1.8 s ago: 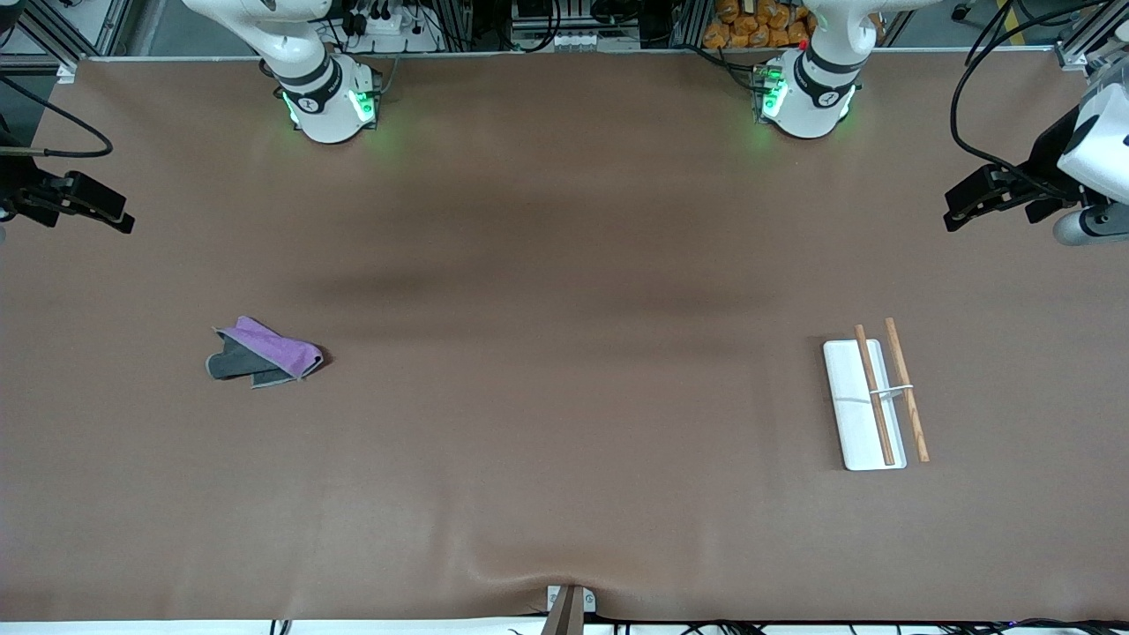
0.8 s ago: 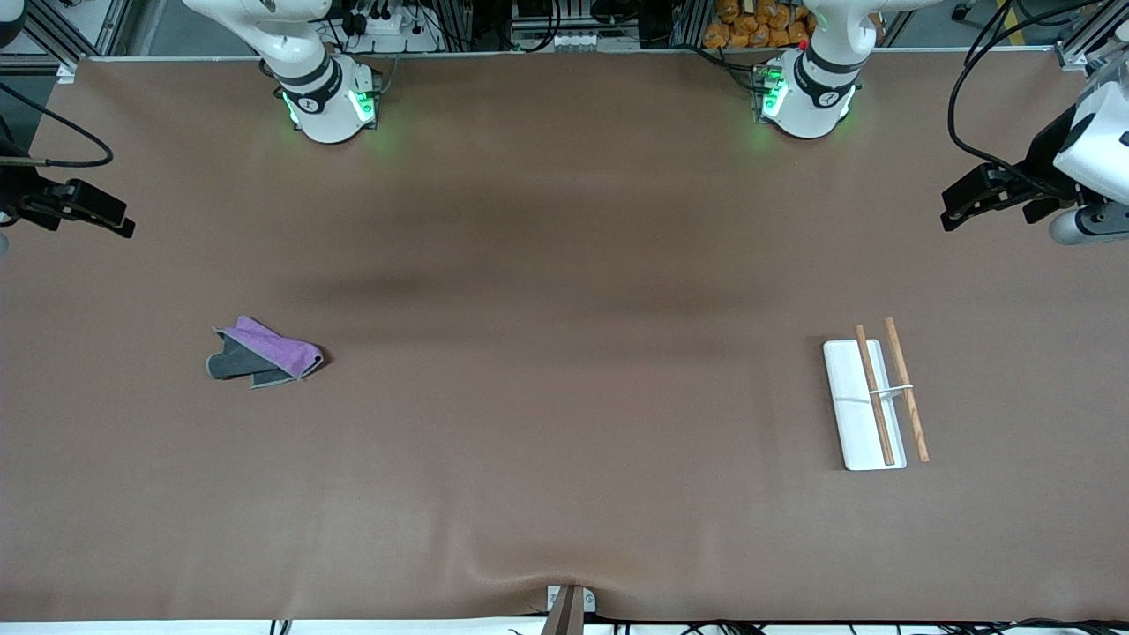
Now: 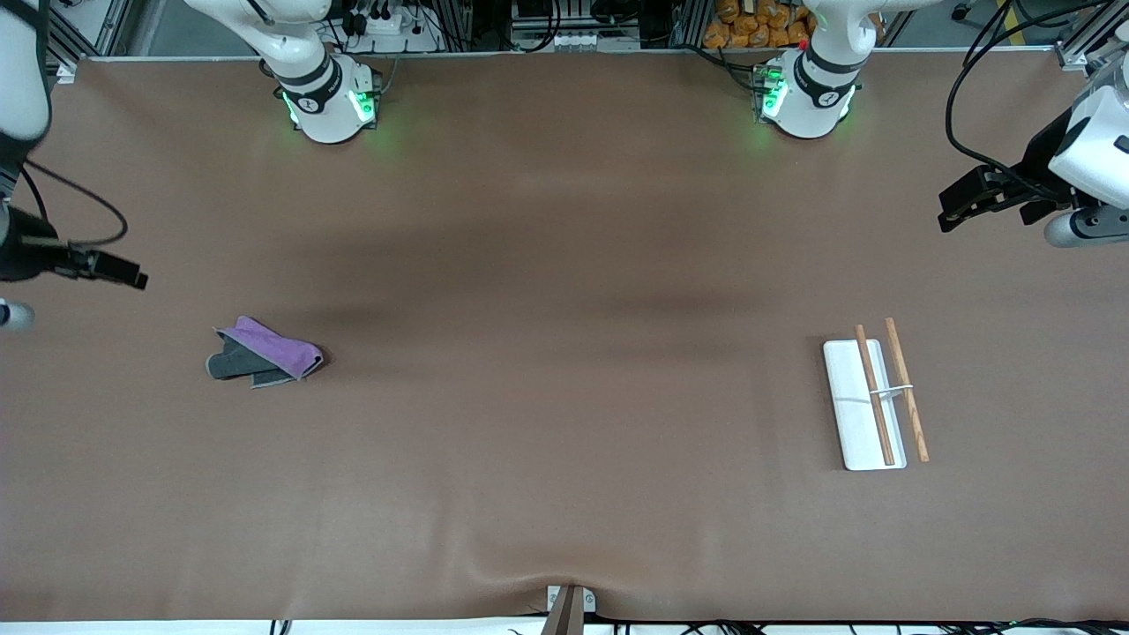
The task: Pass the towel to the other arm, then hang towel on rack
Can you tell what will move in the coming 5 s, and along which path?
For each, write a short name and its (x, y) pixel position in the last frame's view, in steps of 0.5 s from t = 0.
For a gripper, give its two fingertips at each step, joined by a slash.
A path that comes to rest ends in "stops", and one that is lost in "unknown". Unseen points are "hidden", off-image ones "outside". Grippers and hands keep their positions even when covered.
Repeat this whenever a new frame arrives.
purple and grey towel: (266, 353) (266, 353) (266, 353) (266, 353) (266, 353) (268, 353) (268, 353) (271, 353) (349, 333) (441, 310) (530, 287)
robot's left gripper: (944, 226)/(1019, 218) (941, 227)/(1016, 220) (939, 229)/(1013, 222) (938, 230)/(1012, 223) (936, 232)/(1010, 225) (936, 232)/(1010, 225) (936, 232)/(1010, 225) (928, 231)/(1002, 225) (917, 228)/(989, 224) (847, 233)/(907, 233) (688, 280)/(737, 264)
robot's right gripper: (81, 274)/(142, 283) (132, 332)/(188, 331) (214, 348)/(266, 339) (252, 359)/(298, 349) (270, 360)/(314, 352) (282, 359)/(317, 354) (304, 355)/(306, 355) (299, 360)/(300, 360) (299, 343)/(300, 343) (401, 300)/(402, 300) (511, 251)/(512, 250)

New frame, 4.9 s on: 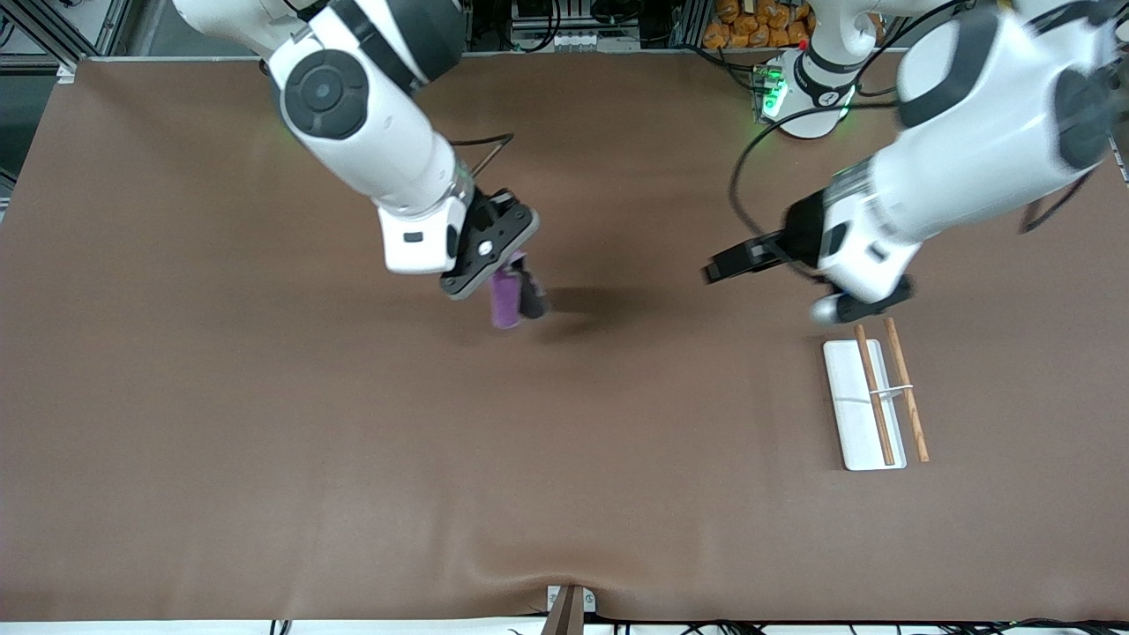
purple and grey towel: (517, 291) (561, 279) (585, 272) (582, 272) (588, 268) (582, 271) (581, 274) (584, 276) (594, 278) (603, 289) (645, 309)
robot's left gripper: (711, 275)/(761, 261) (625, 294)/(666, 264) (602, 297)/(632, 262) (597, 291)/(617, 259) (593, 273)/(613, 242) (587, 255)/(601, 234) (591, 243)/(594, 238) (591, 244)/(594, 239) (599, 252)/(602, 246) (612, 261)/(613, 259) (667, 288)/(668, 286)
robot's right gripper: (500, 257)/(501, 256) (550, 235)/(551, 234) (590, 239)/(591, 238) (601, 232)/(601, 231) (601, 231)/(602, 231) (601, 231)/(602, 231) (601, 231)/(602, 231) (601, 232)/(603, 231) (581, 231)/(603, 214) (517, 216)/(571, 177) (456, 244)/(515, 212)

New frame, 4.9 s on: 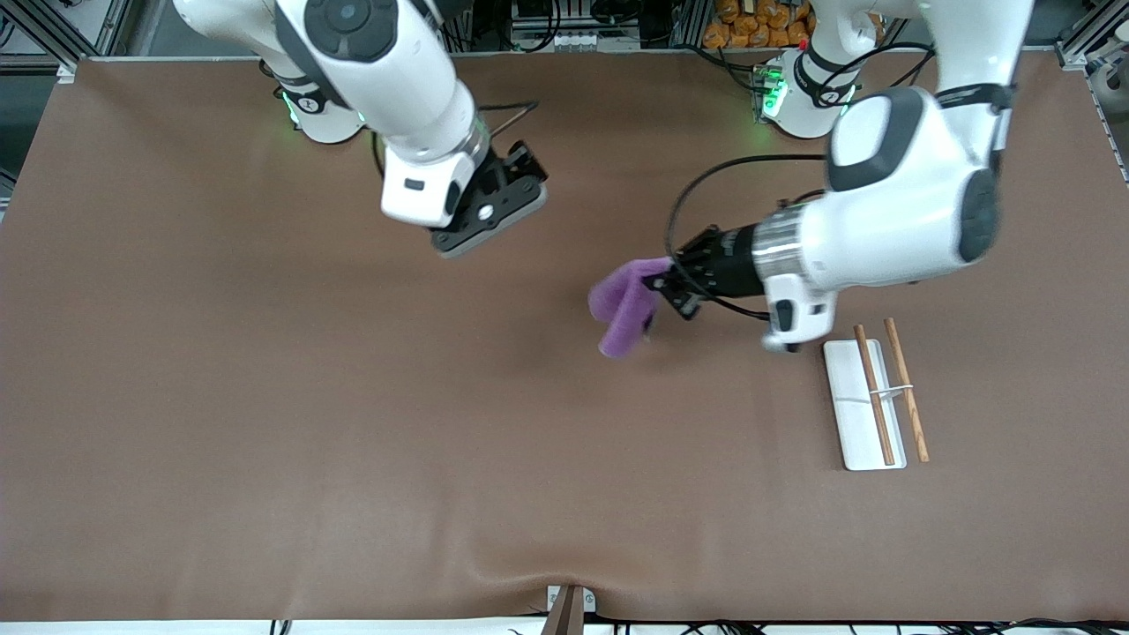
purple and grey towel: (626, 305) (730, 328) (804, 362) (853, 372) (883, 376) (890, 377) (895, 377) (891, 379) (881, 381) stops
robot's left gripper: (651, 283)/(652, 281) (759, 313)/(761, 311) (834, 346)/(835, 345) (903, 361)/(904, 361) (949, 361)/(951, 361) (963, 362)/(965, 362) (979, 368)/(980, 368) (975, 372)/(976, 372) (977, 375)/(997, 374) (1042, 358)/(1094, 365) (1011, 302)/(1069, 297)
robot's right gripper: (470, 237)/(528, 204) (371, 278)/(433, 256) (223, 280)/(291, 270) (74, 248)/(143, 250) (40, 225)/(107, 237) (44, 221)/(113, 231) (35, 212)/(106, 219) (27, 206)/(99, 214) stops

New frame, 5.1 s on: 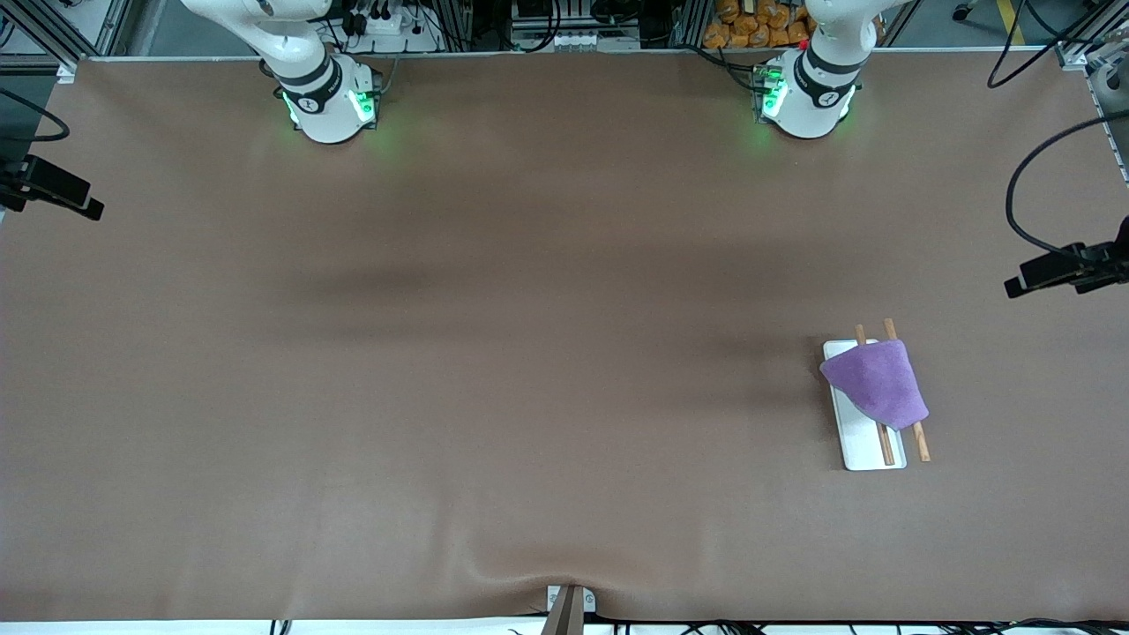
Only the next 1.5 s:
robot's left gripper: (1010, 290)/(1074, 285) (1002, 254)/(1077, 251) (977, 236)/(1053, 232) (988, 230)/(1064, 225)

